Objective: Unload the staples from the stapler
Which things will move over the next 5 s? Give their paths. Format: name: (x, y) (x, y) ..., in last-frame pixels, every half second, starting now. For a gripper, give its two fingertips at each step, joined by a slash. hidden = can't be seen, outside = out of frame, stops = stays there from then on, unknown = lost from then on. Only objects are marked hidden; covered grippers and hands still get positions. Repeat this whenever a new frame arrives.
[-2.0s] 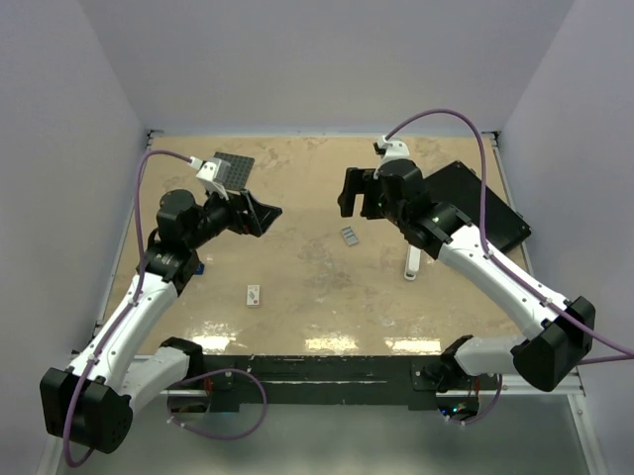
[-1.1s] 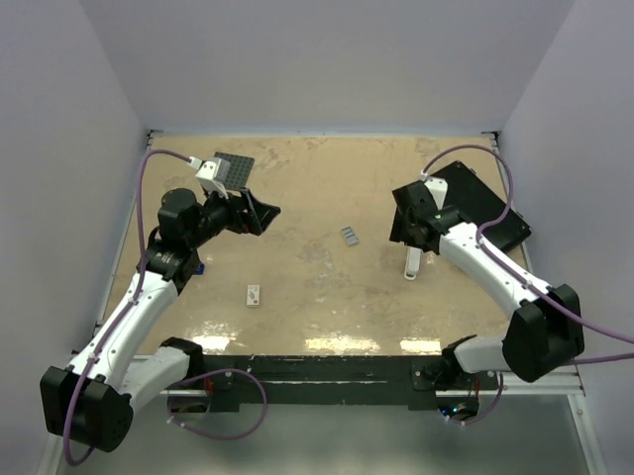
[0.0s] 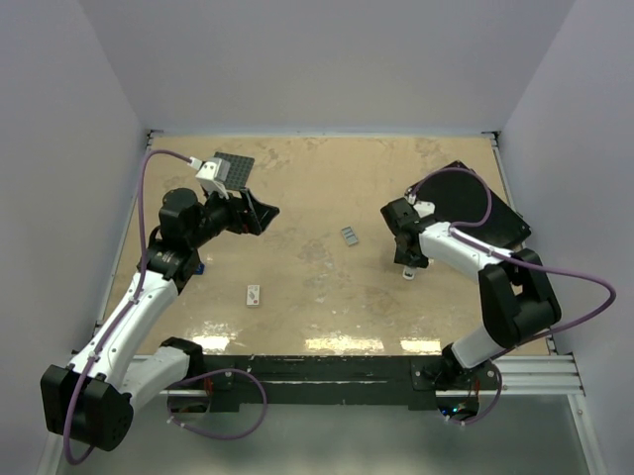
white stapler: (411, 261) (387, 242) (354, 234) (335, 245) (335, 244) (335, 245) (334, 245) (334, 241) (328, 231) (321, 234) (321, 235)
robot's left gripper: (252, 202)/(277, 209) (259, 208)/(279, 214) (280, 236)/(294, 240) (311, 249)/(326, 254) (317, 254)/(330, 257) (319, 256)/(332, 258) (324, 259)/(334, 260) (332, 260)/(332, 260) (313, 241)/(314, 242) (296, 232)/(296, 233) (293, 230)/(294, 230)
robot's right gripper: (408, 262)/(419, 263) (393, 241)/(404, 243) (347, 245)/(355, 245) (338, 251)/(344, 251) (338, 249)/(345, 250) (335, 251)/(342, 251) (334, 252)/(341, 252) (334, 256)/(341, 255) (332, 247)/(339, 244) (334, 246)/(341, 241) (341, 249)/(348, 243)

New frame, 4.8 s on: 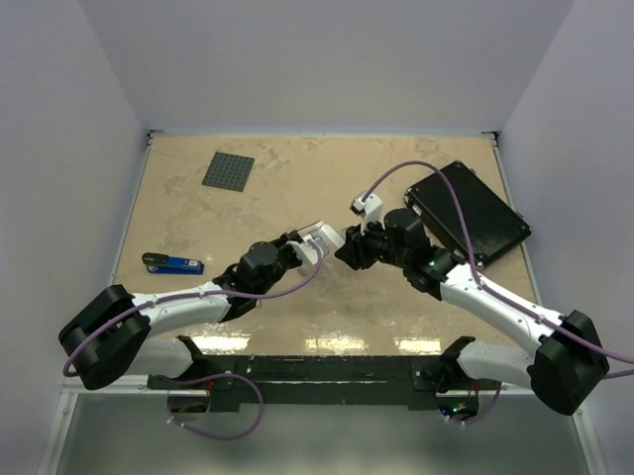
white stapler: (321, 236) (321, 235) (322, 235) (343, 229) (344, 228) (333, 234) (325, 236) (318, 233) (312, 223) (308, 216) (309, 215)
robot's left gripper: (294, 232)/(295, 232) (292, 230)/(292, 230) (294, 231)/(295, 232) (265, 222)/(280, 238) (283, 220)/(305, 245) (294, 229)/(317, 258) (290, 232)/(310, 256) (296, 241)/(302, 248) (297, 242)/(304, 247) (301, 246)/(309, 248) (312, 255)/(318, 257)
robot's right gripper: (339, 251)/(346, 245) (340, 251)/(347, 245) (343, 251)/(350, 244) (356, 242)/(364, 238) (357, 234)/(366, 231) (349, 246)/(357, 241) (341, 251)/(348, 246) (335, 245)/(342, 241) (334, 215)/(350, 211) (341, 215)/(349, 211) (326, 222)/(331, 220)

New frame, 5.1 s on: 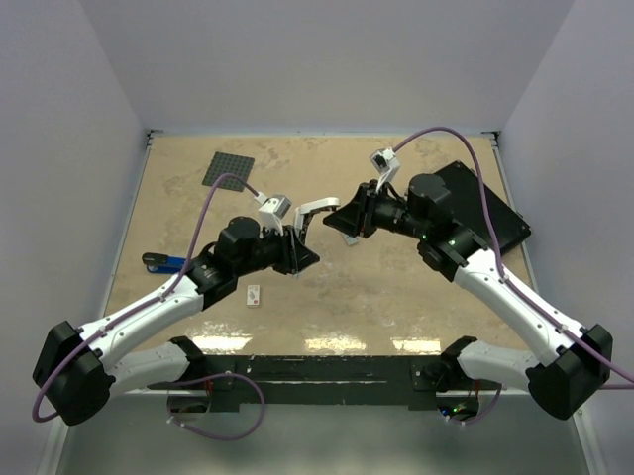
white stapler: (310, 216) (308, 213) (307, 210) (310, 209) (309, 207) (310, 208) (315, 206) (358, 194) (379, 191) (381, 198) (382, 200)
robot's left gripper: (312, 255)/(319, 257) (310, 258)/(316, 259) (311, 254)/(317, 254) (314, 253)/(320, 254) (315, 251)/(321, 251) (315, 254)/(321, 254) (312, 252)/(327, 252) (296, 243)/(325, 247) (243, 214)/(280, 219) (231, 219)/(268, 224) (226, 219)/(263, 222)
robot's right gripper: (325, 218)/(329, 216) (322, 210)/(331, 207) (325, 218)/(339, 215) (307, 223)/(321, 223) (300, 221)/(313, 221) (296, 221)/(306, 221) (303, 218)/(306, 218) (365, 187)/(370, 187) (378, 201)/(383, 201) (375, 206)/(385, 205) (370, 204)/(394, 203)

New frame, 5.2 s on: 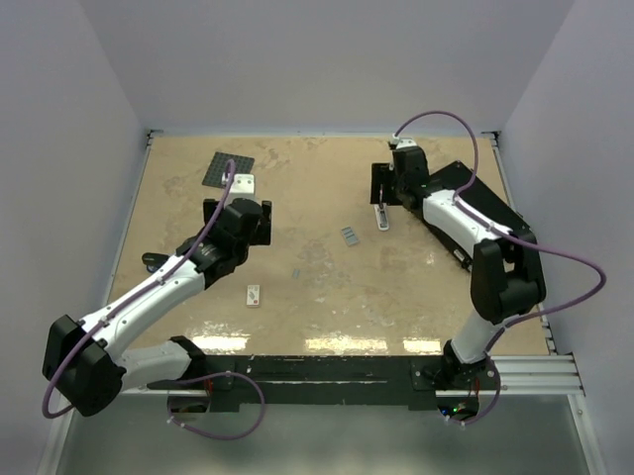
blue and black stapler: (173, 264) (173, 264) (173, 264) (173, 265) (173, 266) (182, 256) (213, 246) (257, 248) (270, 255) stops
robot's left gripper: (221, 222)/(258, 223) (164, 245)/(184, 225) (159, 261)/(171, 240) (160, 268)/(170, 249) (161, 272)/(167, 259) (163, 266)/(168, 259) (197, 228)/(206, 224) (252, 242)/(260, 243) (260, 246)/(267, 248) stops
robot's right gripper: (373, 196)/(398, 195) (357, 192)/(389, 189) (334, 213)/(363, 204) (331, 214)/(359, 204) (330, 213)/(358, 202) (328, 213)/(356, 202) (318, 216)/(345, 210) (303, 220)/(325, 216) (288, 235)/(301, 231) (283, 235)/(296, 234) (278, 242)/(289, 242)

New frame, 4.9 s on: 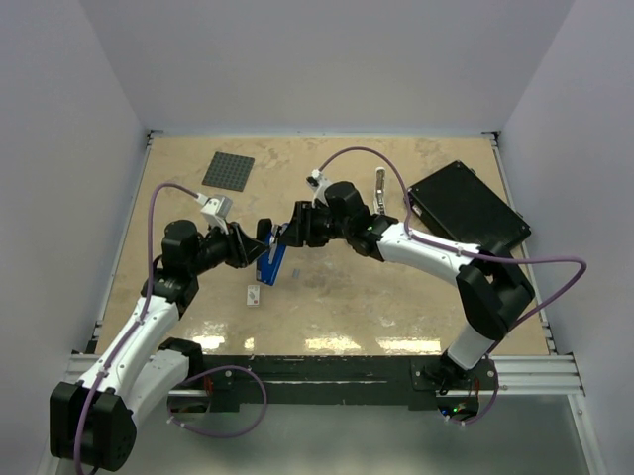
blue and black stapler: (270, 252) (269, 249) (268, 246) (270, 251) (271, 249) (270, 247) (269, 256) (271, 260) (272, 264) (272, 266) (271, 261)
robot's right gripper: (279, 242)/(290, 241) (278, 243)/(286, 243) (274, 241)/(275, 241) (276, 246)/(276, 246) (278, 245)/(278, 245) (276, 241)/(277, 241) (279, 235)/(297, 229) (301, 258)/(305, 226) (296, 265)/(293, 234) (292, 272)/(287, 244) (296, 273)/(294, 255)

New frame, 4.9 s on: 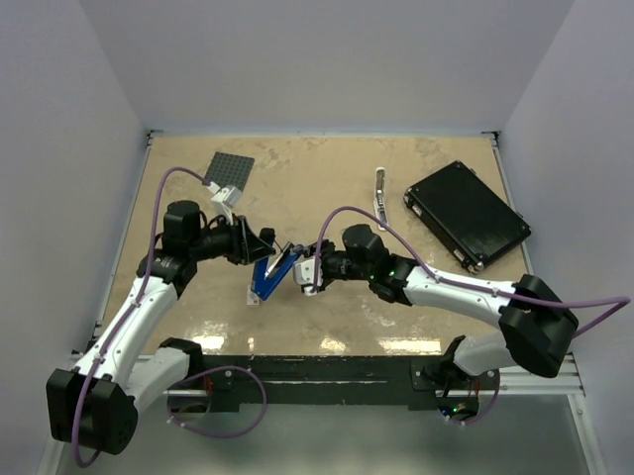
blue and black stapler: (272, 265) (270, 250) (270, 246) (266, 244) (266, 245) (265, 246) (262, 247) (262, 246) (264, 248) (268, 258) (270, 261)
robot's left gripper: (269, 247)/(275, 249) (264, 228)/(271, 229) (265, 235)/(272, 237) (265, 227)/(271, 231) (264, 229)/(270, 232) (260, 223)/(266, 227) (257, 222)/(264, 224) (256, 221)/(263, 222) (261, 232)/(267, 235) (265, 243)/(271, 246) (268, 243)/(273, 246)
robot's right gripper: (295, 271)/(293, 253) (295, 281)/(294, 266) (297, 265)/(300, 242) (276, 219)/(291, 209) (283, 227)/(295, 225) (288, 231)/(297, 230) (284, 241)/(293, 240) (280, 244)/(290, 242) (275, 231)/(287, 221) (296, 256)/(299, 224) (296, 264)/(290, 235)

